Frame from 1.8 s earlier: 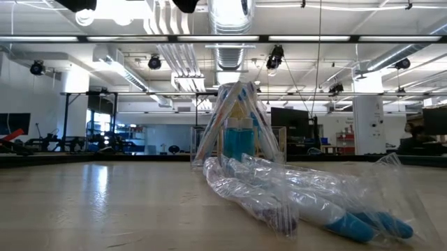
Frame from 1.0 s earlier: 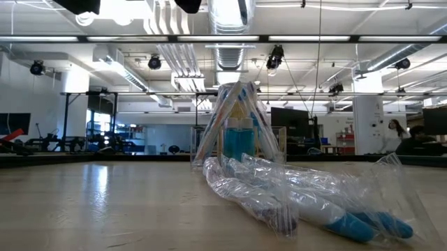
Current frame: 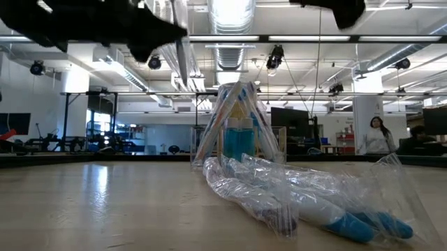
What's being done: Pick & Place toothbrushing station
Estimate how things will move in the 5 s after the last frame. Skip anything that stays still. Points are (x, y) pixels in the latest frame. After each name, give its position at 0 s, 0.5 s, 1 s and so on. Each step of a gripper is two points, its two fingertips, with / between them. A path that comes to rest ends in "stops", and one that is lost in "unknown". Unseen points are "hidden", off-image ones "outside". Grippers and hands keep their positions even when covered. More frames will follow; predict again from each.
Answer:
wrapped blue toothbrush: (178, 36) (195, 83) (204, 113) (202, 121) (198, 120) stops
wrapped blue toothbrush: (327, 193) (327, 193) (327, 193) (327, 193) (327, 193) (327, 193) (327, 193) (326, 194) (330, 194) (370, 181) (320, 117)
robot's left gripper: (186, 29)/(186, 28) (205, 78)/(205, 77) (211, 113)/(212, 113) (209, 123)/(211, 121) (194, 96)/(199, 87) (137, 39)/(123, 16) (111, 46)/(110, 44) (110, 55)/(109, 54) (108, 62)/(108, 61) stops
robot's right gripper: outside (307, 79)/(307, 79) (305, 74)/(305, 74) (304, 72)/(304, 73) (305, 69)/(305, 70) (301, 61)/(301, 61) (289, 70)/(289, 72) (264, 90)/(274, 108) (268, 177)/(278, 178) (306, 185)/(306, 185) (275, 91)/(275, 91)

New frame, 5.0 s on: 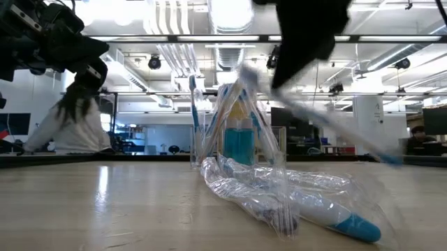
wrapped blue toothbrush: (320, 117) (277, 21) (283, 63) (271, 101) (264, 125) (263, 125) (263, 125) hidden hidden hidden (263, 125)
wrapped blue toothbrush: (298, 199) (298, 199) (298, 199) (298, 199) (298, 199) (298, 199) (298, 199) (303, 199) (308, 198) (312, 194) (314, 177)
wrapped purple toothbrush: (247, 197) (247, 197) (247, 197) (247, 197) (247, 197) (247, 197) (247, 197) (247, 197) (247, 197) (246, 196) (238, 194)
robot's left gripper: (109, 59)/(108, 58) (109, 58)/(108, 57) (109, 58)/(108, 58) (112, 60)/(112, 60) (112, 61)/(112, 61) (112, 61)/(111, 60) (112, 61)/(111, 60) (113, 62)/(112, 61) (113, 63)/(112, 62) (111, 70)/(110, 69) (111, 71)/(110, 70)
robot's right gripper: (275, 91)/(275, 91) outside (285, 43)/(285, 43) (269, 77)/(269, 77) (264, 115)/(265, 115) (265, 103)/(270, 104) (284, 65)/(288, 78) (269, 85)/(277, 107) (246, 161)/(261, 168) (276, 192)/(284, 190) (315, 191)/(315, 191)

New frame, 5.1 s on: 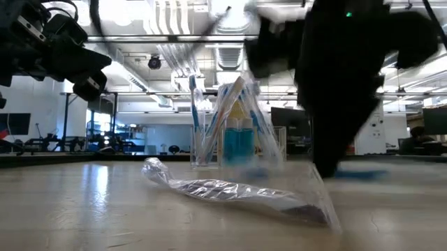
wrapped blue toothbrush: (314, 173) (326, 77) (306, 19) (257, 21) (238, 19) (236, 17) (234, 16) (210, 18) (172, 23) (135, 27) (116, 42)
robot's left gripper: (110, 73)/(109, 72) (113, 54)/(112, 53) (117, 45)/(112, 41) (159, 29)/(143, 9) (217, 3)/outside outside outside outside (176, 29)/(175, 27) (135, 6)/(134, 5) (119, 21)/(117, 19)
robot's right gripper: (320, 171)/(320, 171) outside outside outside outside outside outside outside outside outside (359, 15)/(359, 15)

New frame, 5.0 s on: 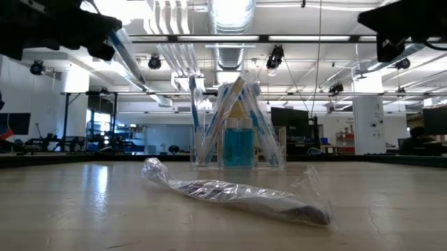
wrapped blue toothbrush: (116, 42) (105, 45) (123, 29) (184, 77) (207, 103) (208, 119) (205, 121) stops
robot's left gripper: (119, 21)/(117, 19) (111, 43)/(109, 41) (129, 28)/(128, 27) (197, 52)/(197, 51) (217, 94)/(217, 94) (216, 118)/(217, 118) (203, 108)/(206, 105) (168, 61)/(164, 53) (122, 44)/(121, 43) (108, 62)/(107, 61) (102, 64)/(100, 62)
robot's right gripper: (359, 15)/(359, 15) (364, 31)/(364, 31) (364, 28)/(364, 28) (364, 22)/(364, 22) (363, 24)/(363, 24) (363, 24)/(363, 24) (363, 25)/(363, 25) (363, 27)/(362, 27) (357, 31)/(357, 31) (348, 43)/(348, 43) (284, 30)/(284, 30)

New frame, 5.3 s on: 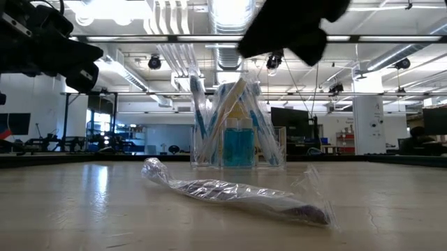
wrapped purple toothbrush: (237, 194) (239, 193) (241, 192) (218, 186) (206, 106) (202, 8) (190, 17) (191, 27) (189, 50) (188, 47) (187, 44)
robot's left gripper: (101, 64)/(100, 62) (96, 71)/(94, 70) (88, 68)/(86, 66) (88, 68)/(87, 67) (80, 59)/(77, 57) (70, 43)/(66, 40) (95, 31)/(85, 24) (138, 19)/(118, 0) (180, 4)/outside (188, 8)/outside outside
robot's right gripper: (246, 48)/(246, 49) (173, 146)/(202, 152) (187, 201)/(216, 194) (192, 193)/(194, 192) outside outside outside outside (179, 20)/(180, 20) (182, 19)/(182, 19) (180, 15)/(184, 20)

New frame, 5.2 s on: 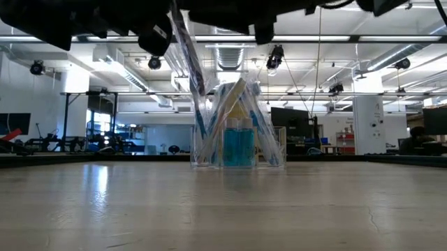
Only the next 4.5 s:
wrapped purple toothbrush: (186, 43) (189, 63) (191, 82) (194, 107) (195, 117) stops
robot's left gripper: outside (175, 5)/(175, 3) (193, 57)/(193, 56) (200, 93)/(201, 93) (199, 105)/(201, 105) (184, 86)/(188, 84) (138, 40)/(125, 31) (125, 17)/(125, 17) outside (108, 42)/(108, 41)
robot's right gripper: (181, 4)/(191, 15) outside outside outside outside outside outside outside (355, 12)/(355, 12) (352, 27)/(352, 27)

